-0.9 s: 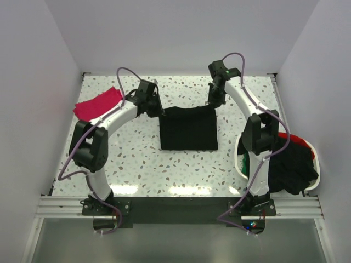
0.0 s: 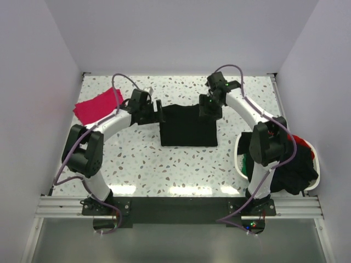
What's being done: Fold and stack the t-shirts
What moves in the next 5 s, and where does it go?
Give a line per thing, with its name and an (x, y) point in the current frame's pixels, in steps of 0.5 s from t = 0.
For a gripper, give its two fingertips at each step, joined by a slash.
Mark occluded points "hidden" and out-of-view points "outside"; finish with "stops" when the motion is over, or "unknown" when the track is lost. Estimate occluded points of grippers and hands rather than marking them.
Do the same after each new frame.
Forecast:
folded black t-shirt: (189, 126) (189, 126) (189, 126) (189, 126) (189, 126) (186, 126) (174, 126) (158, 119) (137, 110) (120, 101) (112, 101)
robot's left gripper: (150, 122)/(165, 120) (155, 130)/(168, 129) (156, 127)/(168, 126) (158, 123)/(170, 122) (160, 122)/(170, 121) (167, 125)/(167, 125) (152, 122)/(152, 122) (140, 108)/(140, 108) (121, 93)/(121, 93) (108, 80)/(108, 80) (96, 81)/(97, 82)
robot's right gripper: (199, 120)/(209, 121) (188, 132)/(198, 133) (190, 137)/(199, 138) (190, 137)/(199, 138) (190, 138)/(199, 138) (190, 138)/(199, 139) (192, 138)/(202, 139) stops

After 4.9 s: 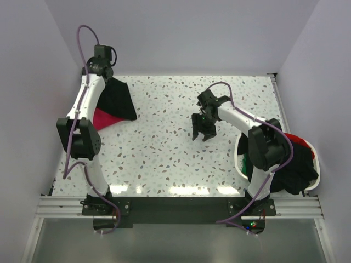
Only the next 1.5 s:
folded black t-shirt: (113, 100) (107, 105) (103, 109) (101, 111)
robot's left gripper: (98, 81)/(99, 81) (85, 96)/(85, 96) (63, 100)/(83, 97) (112, 102)/(133, 100)
robot's right gripper: (193, 139)/(204, 140) (193, 140)/(203, 141) (194, 136)/(204, 137) (199, 132)/(210, 133)

